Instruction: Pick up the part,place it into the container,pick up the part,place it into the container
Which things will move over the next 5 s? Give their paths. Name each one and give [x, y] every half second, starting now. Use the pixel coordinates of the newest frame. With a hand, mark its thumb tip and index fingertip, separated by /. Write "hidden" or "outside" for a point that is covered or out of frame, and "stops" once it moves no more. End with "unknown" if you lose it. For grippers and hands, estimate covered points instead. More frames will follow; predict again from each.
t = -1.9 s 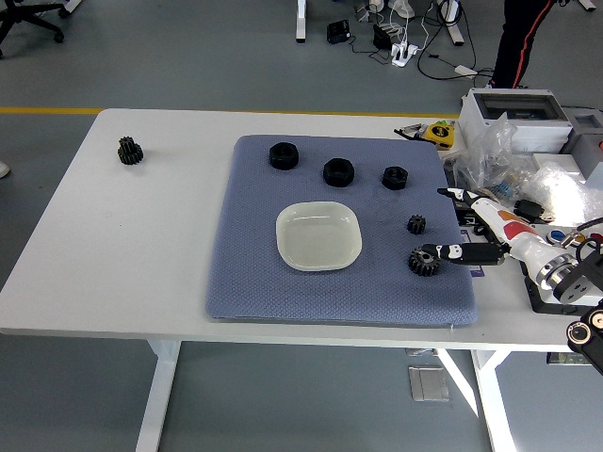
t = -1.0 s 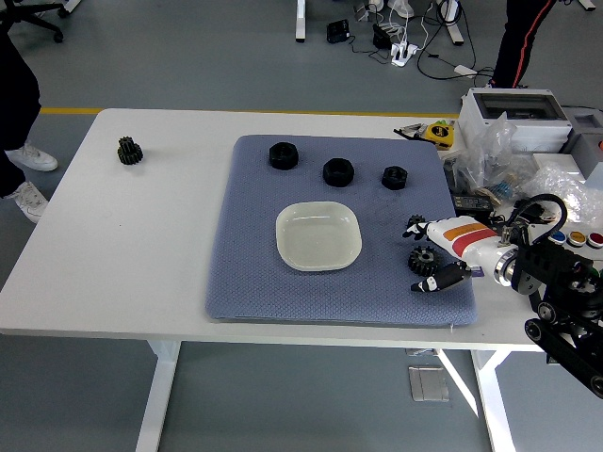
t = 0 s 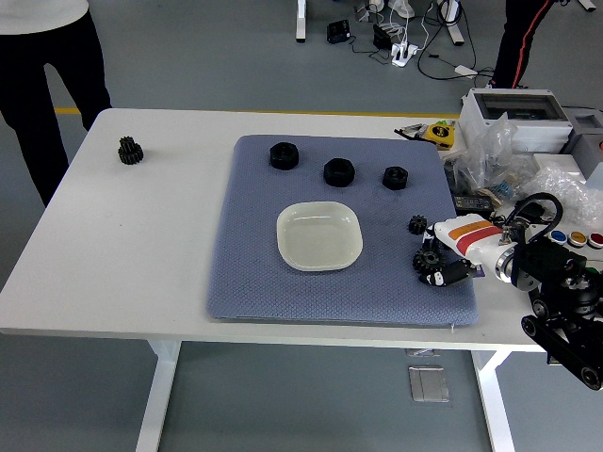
large black gear: [428, 262] [425, 259] [403, 242] [329, 217] [319, 236] [314, 248] stops
white five-fingered robot hand: [419, 278]/[427, 248] [417, 275]/[423, 245] [396, 260]/[398, 227] [324, 236]/[320, 201] [326, 248]/[307, 204] [328, 252]/[297, 190] [376, 239]/[362, 183] [400, 244]/[402, 205] [408, 244]/[416, 215] [416, 236]/[420, 212] [414, 236]/[419, 218]

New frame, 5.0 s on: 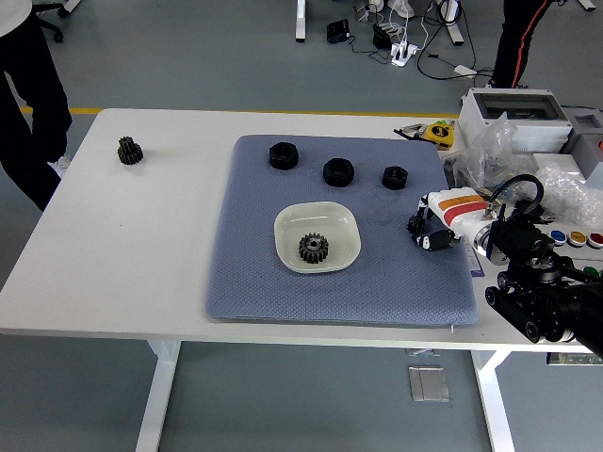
small black gear: [416, 225] [416, 227] [413, 223] [386, 214] [329, 224] [309, 235] [317, 241] stops
white five-fingered robot hand: [414, 236]/[419, 218] [415, 236]/[420, 218] [413, 234]/[417, 216] [386, 225]/[390, 206] [329, 235]/[331, 215] [315, 249]/[310, 224] [321, 254]/[318, 232] [318, 252]/[314, 229] [319, 256]/[304, 218] [323, 254]/[308, 207] [337, 232]/[336, 182]

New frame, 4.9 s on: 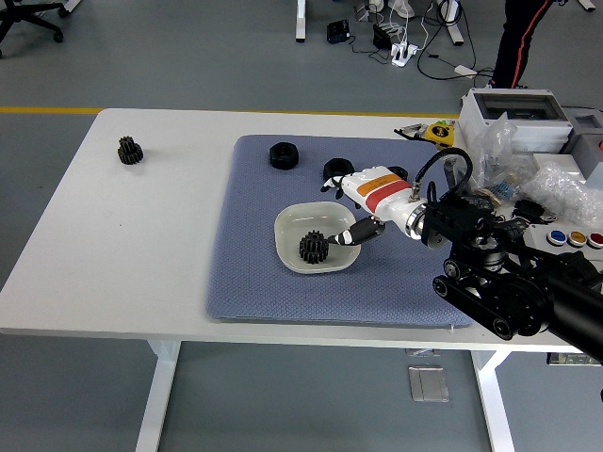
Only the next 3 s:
white five-fingered robot hand: [326, 240]/[321, 189] [381, 199]/[395, 152] [521, 186]/[497, 152] [553, 196]/[530, 180] [570, 205]/[548, 202] stops

